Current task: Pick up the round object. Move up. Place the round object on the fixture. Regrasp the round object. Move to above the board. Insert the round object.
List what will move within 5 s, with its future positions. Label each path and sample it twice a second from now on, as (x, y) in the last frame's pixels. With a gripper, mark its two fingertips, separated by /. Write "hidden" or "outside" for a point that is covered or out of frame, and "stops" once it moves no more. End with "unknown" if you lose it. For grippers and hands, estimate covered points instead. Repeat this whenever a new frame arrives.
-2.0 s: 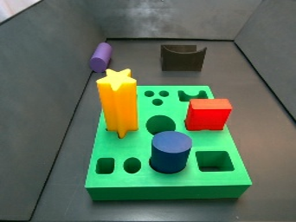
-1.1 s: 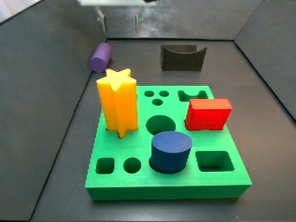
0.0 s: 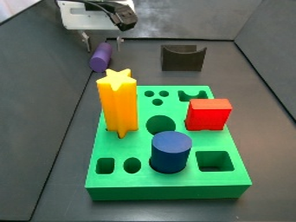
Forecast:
purple cylinder: (101, 57) (106, 57) (111, 57) (119, 57) (119, 57) (119, 56) (118, 48) (117, 35) (115, 18) (114, 4) (122, 0)
gripper: (119, 50)/(93, 50) (118, 50)/(93, 50) (131, 59)/(106, 60) (128, 62)/(117, 62) (127, 63)/(116, 63) (127, 63)/(116, 63) (127, 52)/(115, 52) (127, 41)/(114, 41) (126, 25)/(113, 25) (124, 5)/(110, 5) (133, 1)/(120, 1)

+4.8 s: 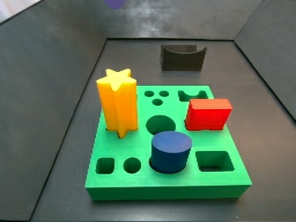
purple cylinder: (116, 0) (132, 0) (148, 0) (161, 0) (173, 0) (181, 1) (185, 12) (183, 36) (183, 44) stops
gripper: (127, 1)/(113, 1) (143, 1)/(130, 1) (157, 1)/(144, 2) (169, 2)/(156, 2) (180, 3)/(167, 3) (191, 3)/(178, 3) (189, 25)/(176, 25) (188, 47)/(176, 47) (188, 55)/(176, 55) (197, 50)/(171, 50) (202, 29)/(173, 29)

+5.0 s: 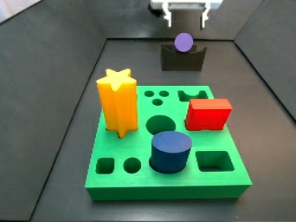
gripper: (202, 29)/(173, 29) (207, 13)/(176, 12) (213, 2)/outside (211, 2)/outside (209, 0)/outside outside outside outside (202, 6)/(171, 4) (198, 28)/(169, 29) (195, 46)/(168, 46)

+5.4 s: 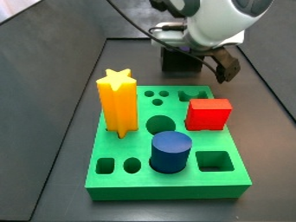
purple cylinder: (184, 44) (189, 23) (194, 6) hidden hidden hidden hidden hidden hidden (144, 1) (153, 13)
gripper: (188, 50)/(176, 50) (195, 28)/(183, 27) (203, 5)/(190, 4) outside outside outside outside outside outside outside (177, 0)/outside

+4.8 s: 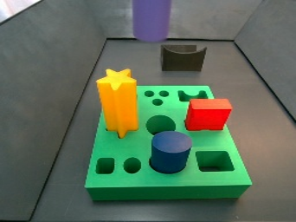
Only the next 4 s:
purple cylinder: (152, 2) (156, 29) (161, 56) (164, 79) (165, 91) (166, 102) (166, 100) (157, 105) (152, 108)
green board with holes: (166, 139) (166, 139) (166, 139) (166, 139) (166, 139) (166, 139) (166, 139) (161, 138) (158, 137)
yellow star peg: (118, 103) (118, 103) (118, 103) (118, 103) (118, 103) (118, 103) (118, 103) (113, 102) (111, 101)
blue oval peg: (171, 152) (171, 152) (171, 152) (171, 152) (171, 152) (171, 152) (171, 152) (164, 150) (160, 149)
red block: (208, 114) (208, 114) (208, 114) (208, 114) (208, 114) (208, 114) (208, 114) (203, 113) (200, 113)
gripper: outside (184, 22)/(155, 19) (179, 56)/(152, 51) (175, 83)/(151, 77) (168, 103)/(147, 95) (176, 107)/(155, 98) (176, 104)/(156, 96) (172, 106)/(151, 98) (162, 120)/(143, 111)

